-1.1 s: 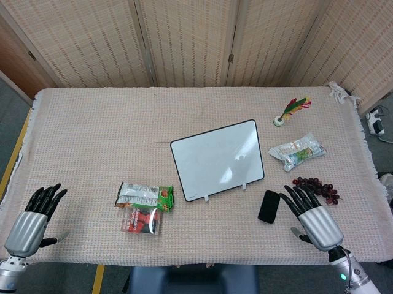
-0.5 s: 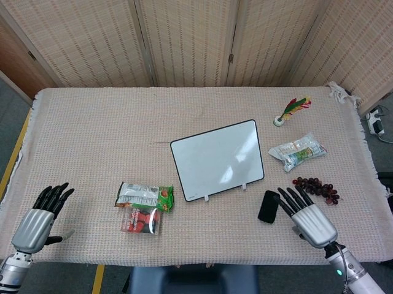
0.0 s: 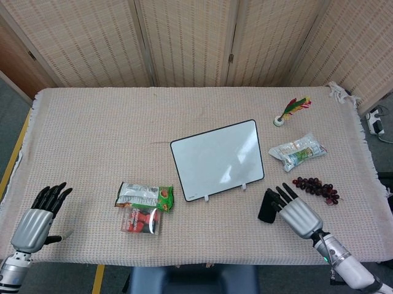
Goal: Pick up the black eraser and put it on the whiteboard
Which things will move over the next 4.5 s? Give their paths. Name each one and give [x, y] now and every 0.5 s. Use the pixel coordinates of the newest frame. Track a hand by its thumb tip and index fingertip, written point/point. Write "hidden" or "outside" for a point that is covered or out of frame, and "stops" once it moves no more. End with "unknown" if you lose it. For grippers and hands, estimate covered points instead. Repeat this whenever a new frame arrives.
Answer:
black eraser: [269, 206] [269, 206] [269, 206] [269, 205] [263, 192] [239, 174] [235, 159] [233, 156] stops
right robot hand: [281, 217]/[271, 203] [271, 213]/[261, 201] [269, 212]/[257, 200] [268, 210]/[257, 198] [265, 198]/[256, 185] [242, 181]/[233, 167] [237, 167]/[228, 153] [234, 165]/[224, 146] [245, 176]/[234, 147] [263, 192]/[254, 159]

